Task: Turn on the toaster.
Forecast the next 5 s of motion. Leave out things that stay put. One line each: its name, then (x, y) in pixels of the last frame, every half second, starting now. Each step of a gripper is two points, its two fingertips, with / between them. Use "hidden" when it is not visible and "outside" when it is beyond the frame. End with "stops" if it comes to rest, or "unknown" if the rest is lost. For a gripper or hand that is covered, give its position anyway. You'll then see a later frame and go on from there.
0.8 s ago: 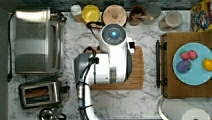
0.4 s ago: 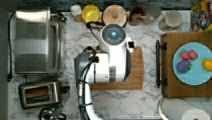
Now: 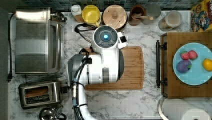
gripper: (104, 54)/(102, 53) (86, 56)/(83, 55) (77, 70)/(74, 70) (72, 77)/(69, 77) (68, 84)/(64, 85) (68, 90)/(66, 90) (67, 90)/(64, 90) (68, 90)/(66, 91) (69, 89)/(66, 90) (69, 87)/(66, 87) (69, 87)/(66, 87)

